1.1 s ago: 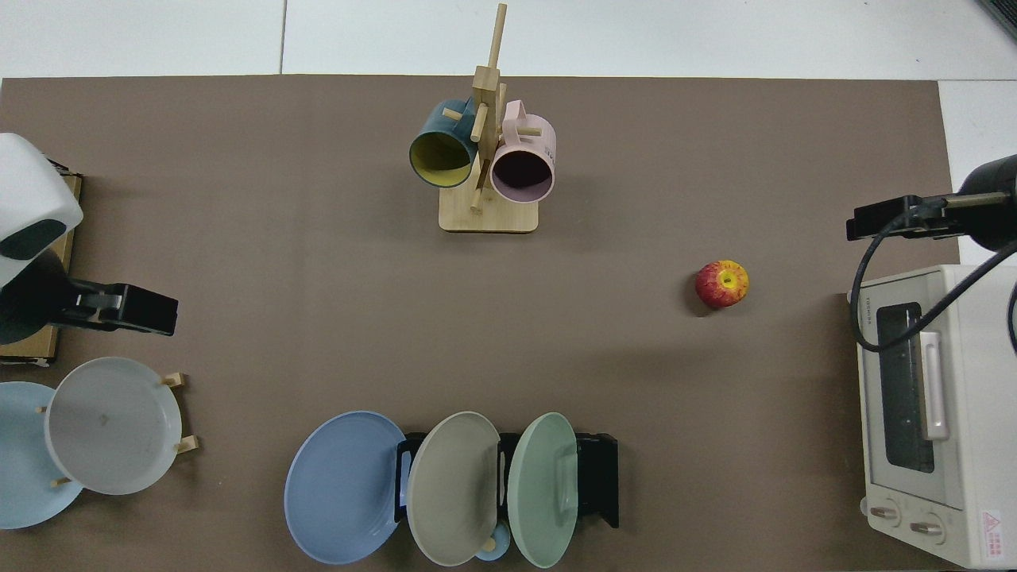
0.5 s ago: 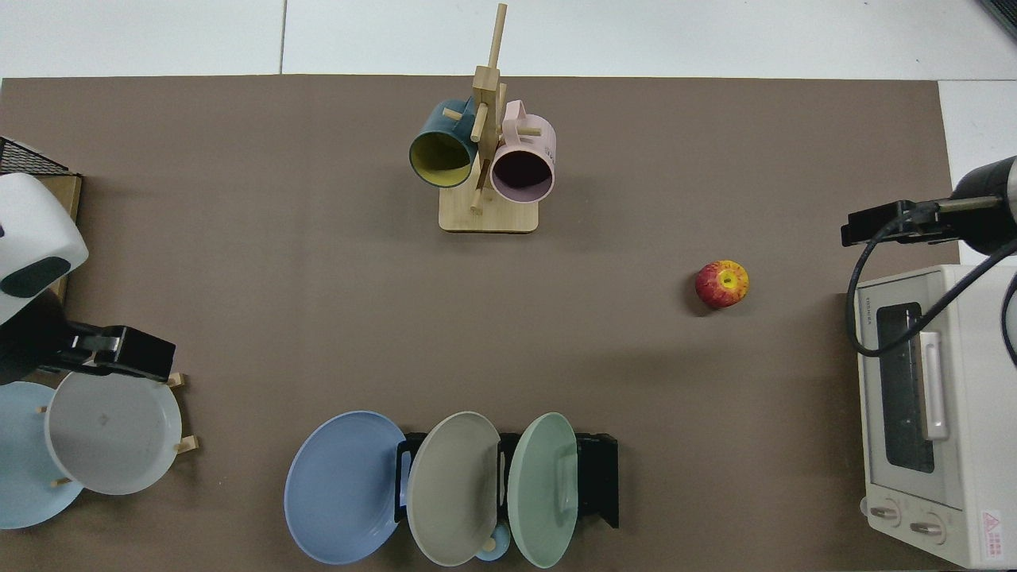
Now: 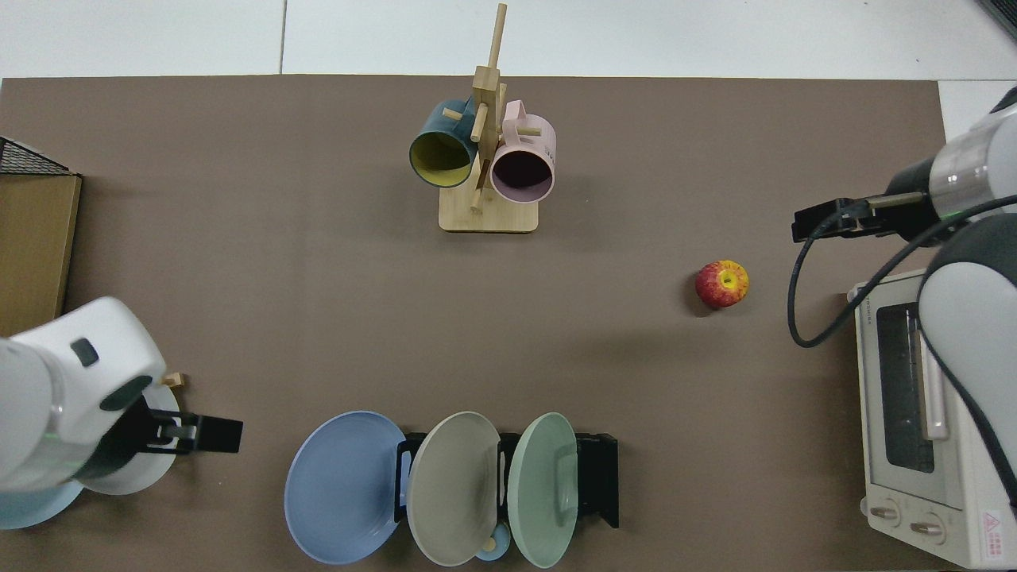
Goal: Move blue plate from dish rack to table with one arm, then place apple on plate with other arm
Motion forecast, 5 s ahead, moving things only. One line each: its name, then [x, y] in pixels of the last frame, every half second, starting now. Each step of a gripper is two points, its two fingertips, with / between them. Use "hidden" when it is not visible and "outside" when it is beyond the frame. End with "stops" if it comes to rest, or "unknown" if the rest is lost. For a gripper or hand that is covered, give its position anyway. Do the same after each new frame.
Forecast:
blue plate: [345, 486] [345, 486] [345, 486] [345, 485] [339, 481] [318, 465] [288, 381] [356, 311] [437, 298] [478, 313] [489, 326]
red-yellow apple: [721, 283] [721, 283] [721, 283] [721, 283] [724, 281] [741, 271] [773, 249] [782, 241] [781, 238] [776, 237] [748, 242]
robot's left gripper: [237, 446]/[151, 443] [307, 496]/[240, 494] [313, 485]/[258, 484] [307, 483]/[289, 482] [291, 481]/[283, 481] [259, 477]/[252, 477] [218, 397]/[211, 399] [284, 315]/[278, 317] [392, 299]/[387, 300] [429, 318]/[424, 319] [435, 334]/[430, 334]
robot's right gripper: [871, 226]/[795, 231] [790, 220]/[725, 226] [764, 254]/[706, 259] [755, 273]/[701, 278] [744, 284]/[699, 289] [760, 267]/[716, 271] [789, 247]/[740, 252] [801, 240]/[749, 245] [797, 235]/[745, 240] [789, 234]/[737, 241] [764, 239]/[711, 243]

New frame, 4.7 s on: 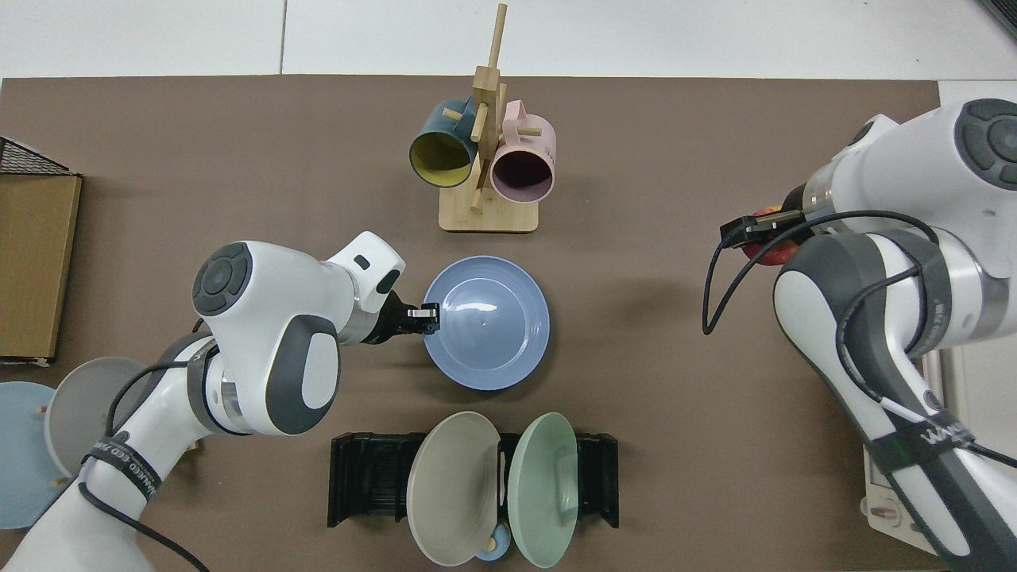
red-yellow apple: [772, 237] [730, 246] [688, 255] [645, 269] [582, 296] [519, 327] [503, 337] stops
robot's left gripper: [435, 327]/[430, 328] [434, 335]/[429, 335] [445, 337]/[439, 338] [434, 310]/[380, 307] [305, 273]/[232, 270] [263, 271]/[178, 265] [244, 290]/[154, 285] [161, 319]/[63, 315] [148, 306]/[53, 303] [149, 303]/[55, 299] [129, 308]/[34, 308]
robot's right gripper: [788, 234]/[736, 240] [740, 244]/[687, 246] [707, 254]/[653, 255] [675, 266]/[622, 264] [600, 297]/[549, 295] [535, 326]/[487, 323] [525, 331]/[478, 329] [546, 311]/[487, 305] [665, 230]/[600, 232] [812, 192]/[742, 207] [934, 220]/[853, 230]

